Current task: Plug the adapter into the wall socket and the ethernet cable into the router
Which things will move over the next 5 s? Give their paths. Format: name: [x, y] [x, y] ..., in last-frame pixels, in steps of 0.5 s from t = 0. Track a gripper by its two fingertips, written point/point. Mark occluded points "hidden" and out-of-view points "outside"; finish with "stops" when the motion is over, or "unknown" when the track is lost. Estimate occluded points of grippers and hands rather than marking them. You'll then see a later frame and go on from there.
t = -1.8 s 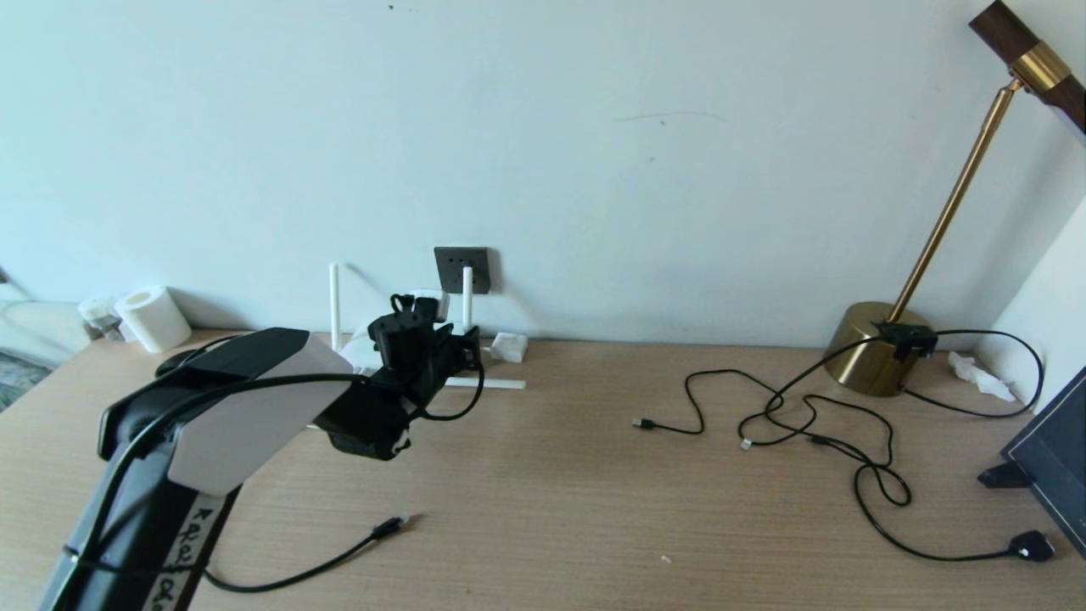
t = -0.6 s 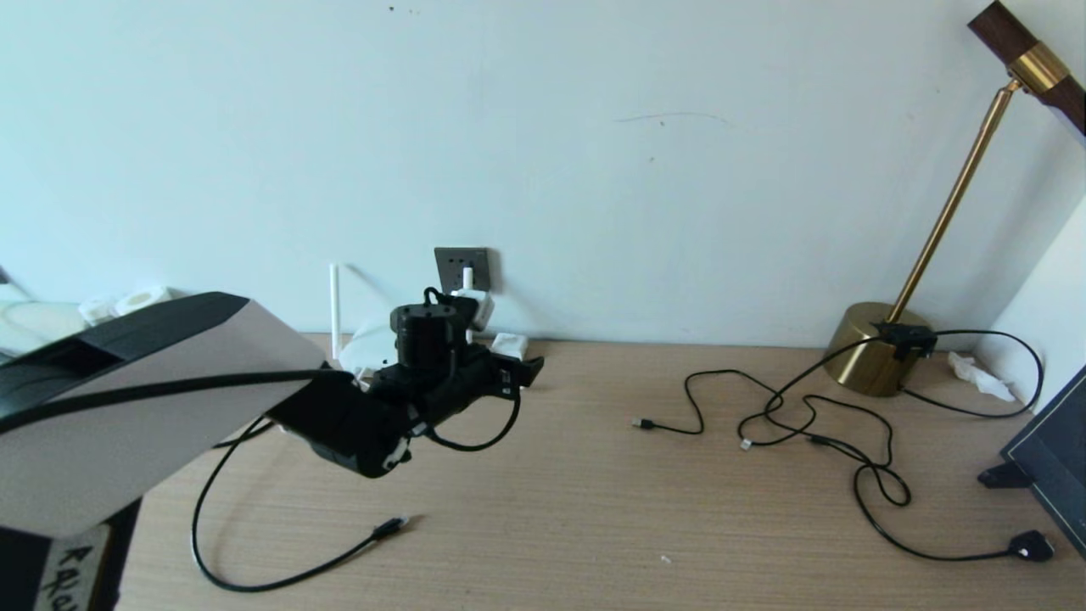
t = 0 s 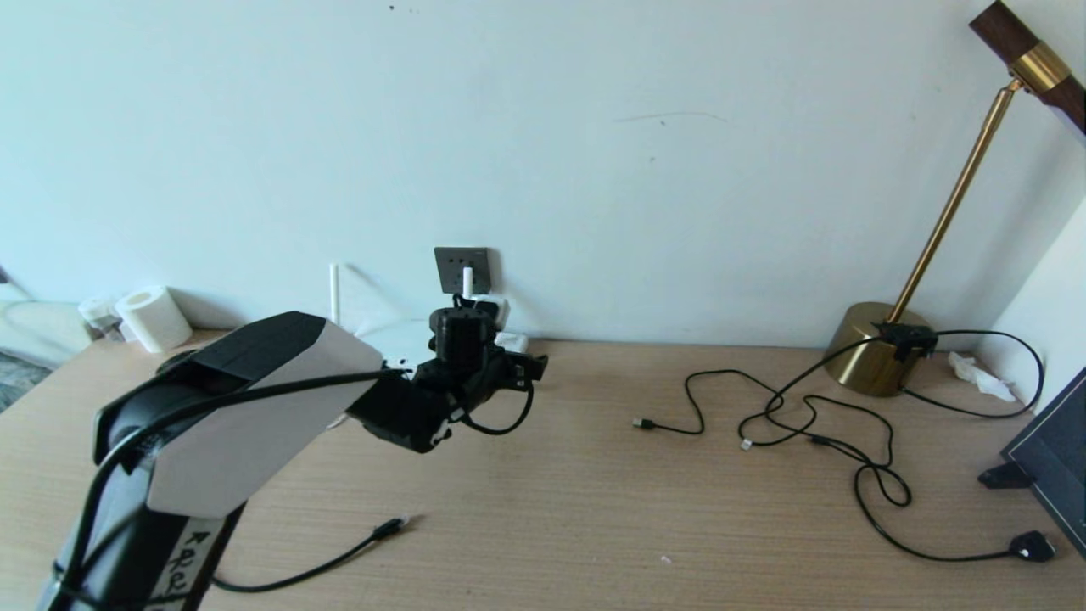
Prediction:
white power adapter: [507, 348] [507, 348] [507, 348] [513, 347] [517, 338] [495, 356] [477, 355] [480, 305] [397, 336] [312, 394] [300, 432]
white router with antennas: [404, 350] [404, 350] [404, 350] [404, 350] [404, 350] [397, 367] [392, 387] stops
robot's left gripper: [493, 342]/[549, 354] [496, 339]/[551, 350] [490, 341]/[544, 351] [503, 344]/[533, 350] [507, 338]/[536, 345] [489, 342]/[521, 350] [437, 373]/[474, 382] [464, 287]/[501, 289] [375, 331]/[416, 336] [240, 407]/[283, 405] [263, 436]/[302, 432]

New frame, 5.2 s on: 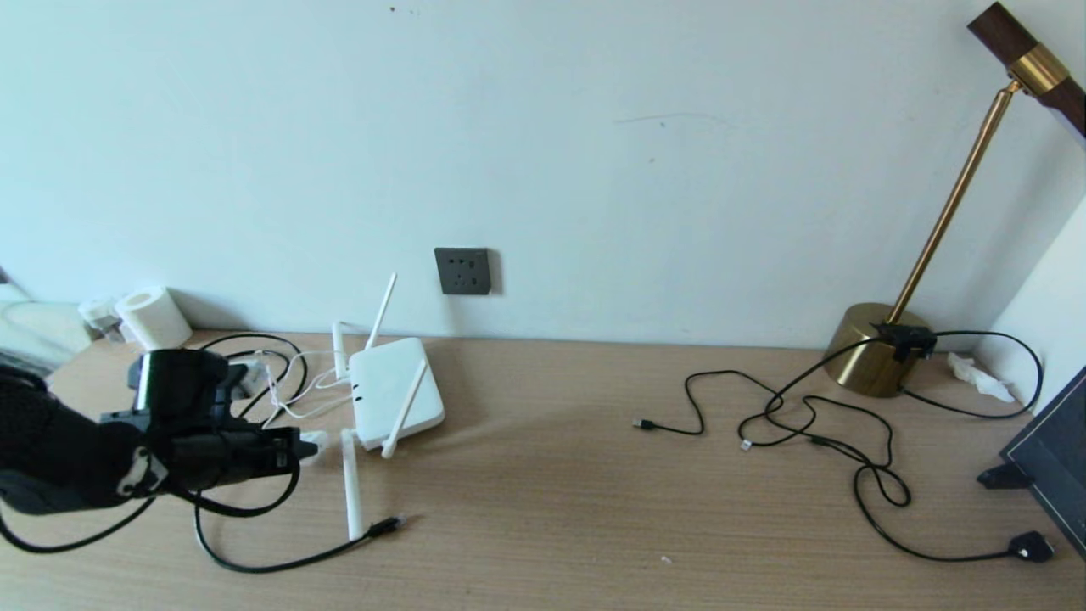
white power adapter: [305, 445] [328, 434] [406, 404] [433, 388] [421, 413] [401, 445] [398, 434] [395, 416] stops
white router with antennas: [395, 392] [398, 391] [434, 367] [440, 350] stops
robot's left gripper: [268, 451]/[306, 448] [304, 452]/[339, 452] [384, 418]/[417, 422] [422, 387]/[453, 389] [397, 409]/[432, 412] [369, 454]/[406, 458] [382, 466]/[415, 470] [400, 483]/[402, 483] [396, 449]/[398, 449] [386, 385]/[388, 385] [371, 398]/[373, 398]

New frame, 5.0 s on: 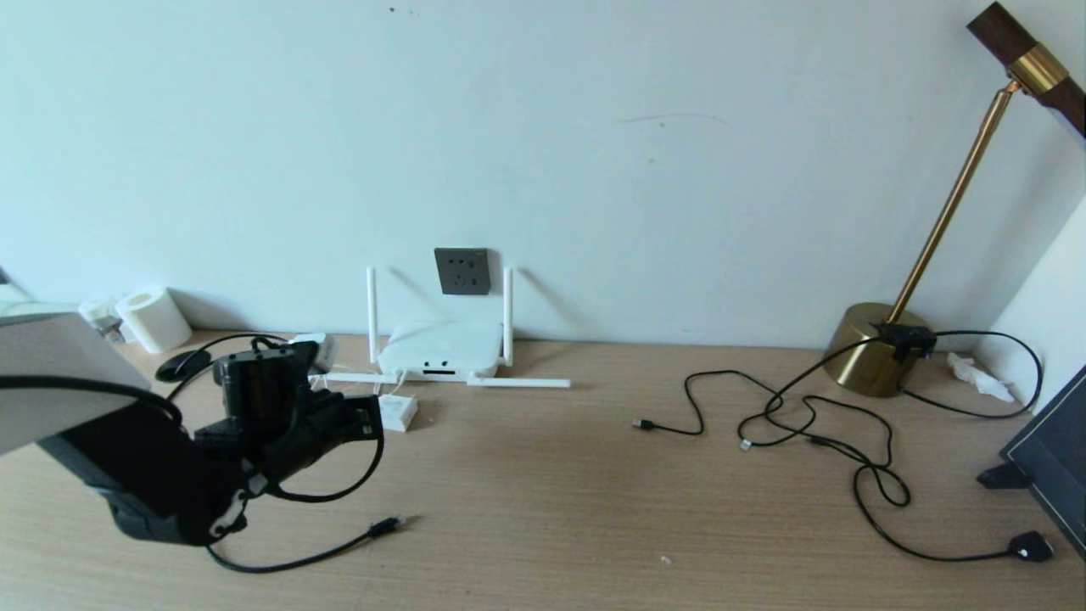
white power adapter: [394, 412] [394, 412] [394, 412] [393, 411] [392, 411] [392, 411] [392, 411] [389, 409] [384, 403] [428, 386] [438, 382]
robot's left gripper: [371, 398]/[373, 398] [377, 415]/[379, 415] [367, 420]/[396, 422] [361, 411]/[410, 416] [359, 404]/[414, 413] [361, 397]/[418, 411] [362, 402]/[420, 416] [369, 409]/[414, 420] [374, 409]/[407, 417] [377, 397]/[379, 398] [365, 420]/[366, 420]

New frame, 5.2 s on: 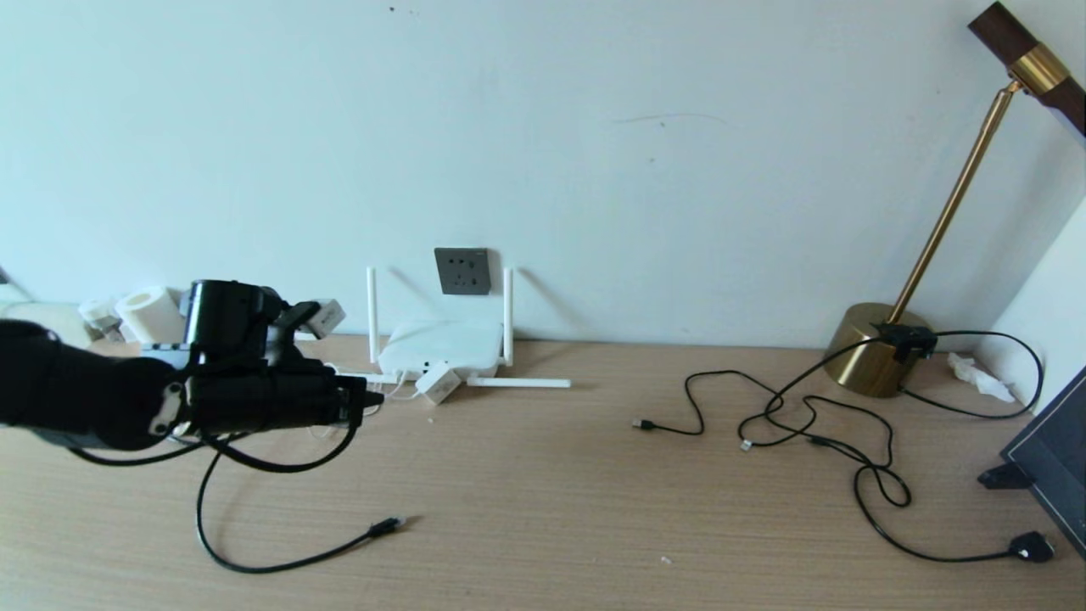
white power adapter: [438, 382] [438, 382] [438, 382] [438, 382] [438, 381] [438, 381] [436, 382] [428, 389] [424, 392] [417, 401] [399, 436]
robot's left gripper: [375, 396]/[377, 397] [401, 358]/[419, 364] [407, 355]/[438, 381] [424, 353]/[459, 389] [428, 354]/[465, 392] [425, 359]/[461, 399] [428, 360]/[456, 392] [438, 374]/[448, 386] [437, 373]/[447, 384] [426, 368]/[437, 379] [406, 422]/[421, 430]

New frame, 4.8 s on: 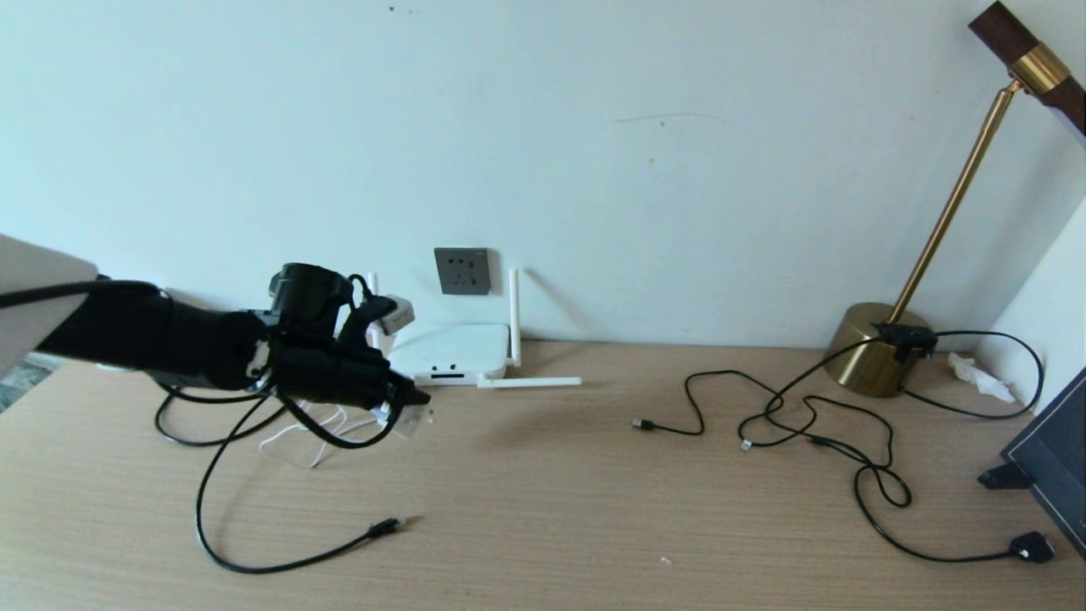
white power adapter: [407, 416] [387, 465] [388, 466] [393, 457] [396, 455] [397, 454] [398, 450] [399, 448] [400, 435] [405, 384] [410, 333]
robot's left gripper: [413, 387]/[427, 395] [393, 443]/[412, 448] [392, 434]/[411, 435] [394, 430]/[412, 431] [376, 425]/[423, 428] [370, 433]/[432, 443] [376, 435]/[439, 453] [367, 442]/[432, 461] [384, 445]/[418, 456] [392, 452]/[408, 457] [404, 342]/[421, 343]

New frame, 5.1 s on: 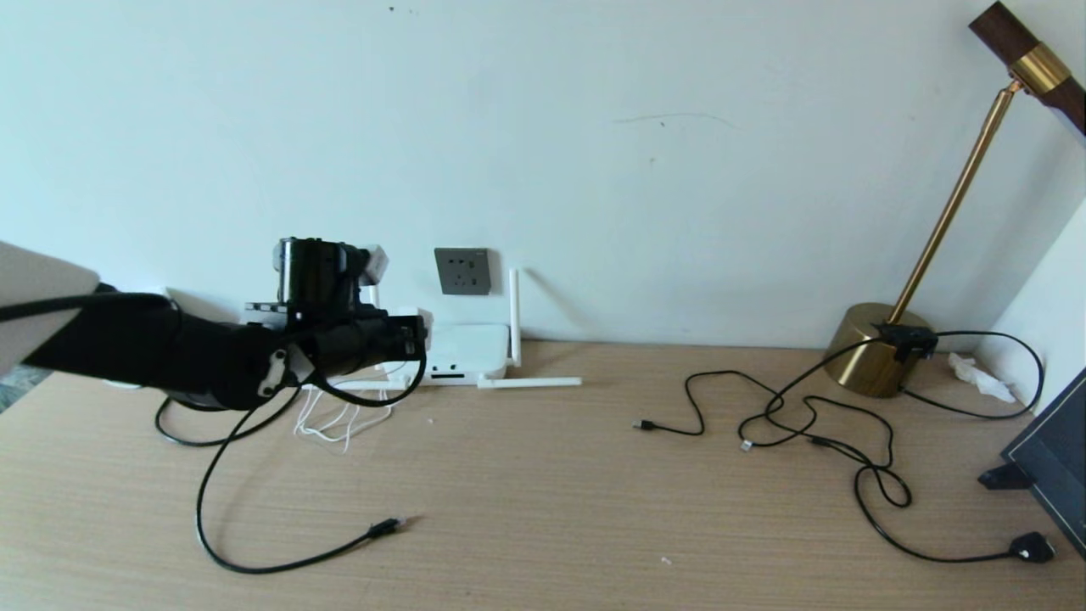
white power adapter: [411, 326] [427, 290] [436, 285] [440, 282] [442, 281] [444, 280] [445, 279] stops
robot's left gripper: [405, 331]/[422, 331] [426, 293]/[442, 293] [434, 290]/[451, 289] [440, 290]/[456, 290] [441, 287]/[457, 287] [443, 284]/[459, 284] [446, 285]/[462, 285] [446, 286]/[462, 286] [445, 282]/[461, 283] stops

